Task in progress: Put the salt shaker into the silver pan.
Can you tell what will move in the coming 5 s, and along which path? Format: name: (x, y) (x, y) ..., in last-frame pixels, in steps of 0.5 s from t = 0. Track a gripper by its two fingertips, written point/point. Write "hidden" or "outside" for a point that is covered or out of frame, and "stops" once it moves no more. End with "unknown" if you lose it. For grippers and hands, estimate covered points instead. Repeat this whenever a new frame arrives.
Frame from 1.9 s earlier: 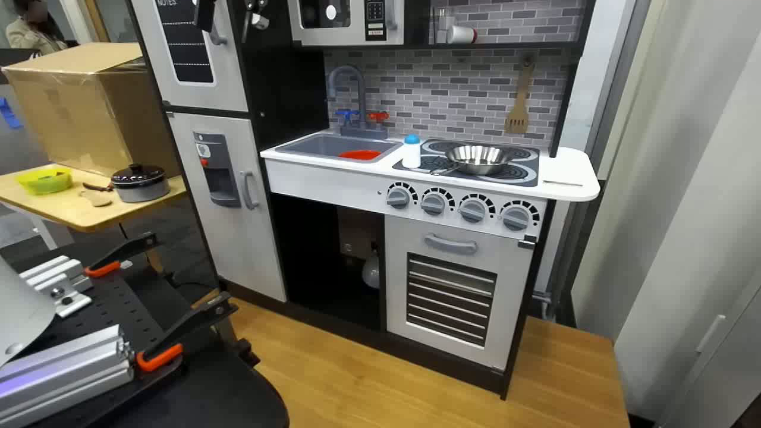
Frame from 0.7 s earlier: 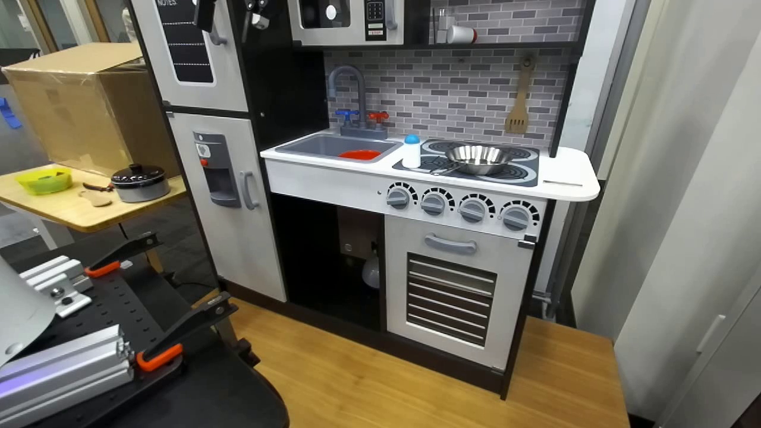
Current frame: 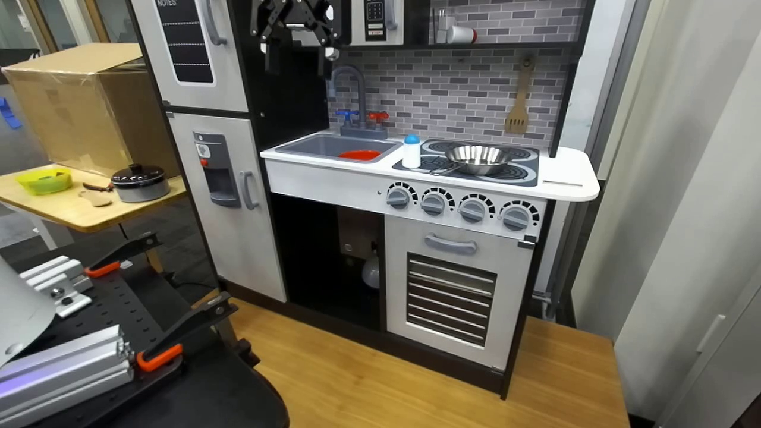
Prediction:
black two-finger gripper: (272, 74)/(325, 78) (289, 82)/(342, 85) (299, 87)/(351, 90) (331, 97)/(383, 95) (346, 108)/(396, 106) (352, 117)/(400, 117) (360, 123)/(405, 125) (376, 131)/(419, 135) (387, 139)/(430, 144) stops

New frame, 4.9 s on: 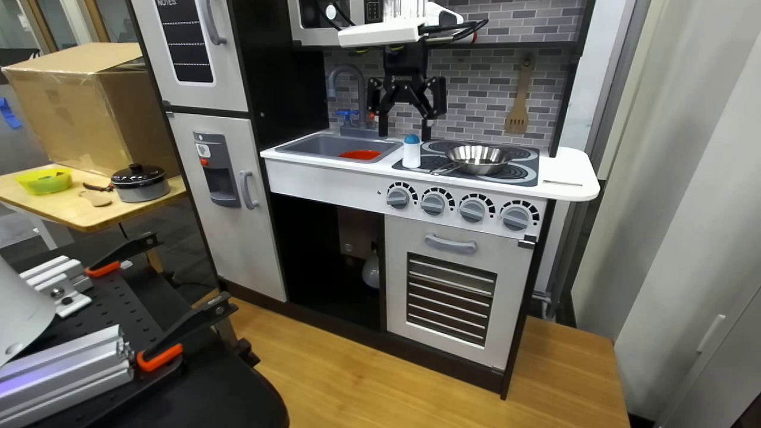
white salt shaker with blue cap: (411, 151) (411, 151) (409, 150) (410, 149) (410, 148) (434, 135) (457, 123) (467, 125) (473, 134) (469, 143) (472, 148)
black two-finger gripper: (383, 136)/(426, 141) (383, 136)/(426, 141) (389, 143)/(414, 147) (394, 144)/(413, 147) (398, 144)/(414, 146) (421, 132)/(438, 132) (444, 122)/(461, 119) (453, 125)/(471, 121) (459, 134)/(477, 131) (454, 141)/(473, 138) (456, 143)/(479, 141)

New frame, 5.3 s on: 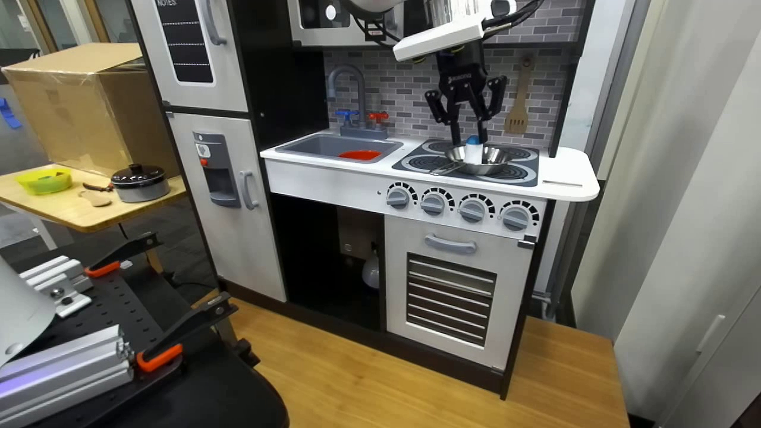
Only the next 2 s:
black two-finger gripper: (457, 145)/(483, 143) (448, 138)/(495, 135) (377, 125)/(423, 124) (318, 117)/(362, 113) (322, 121)/(365, 120)

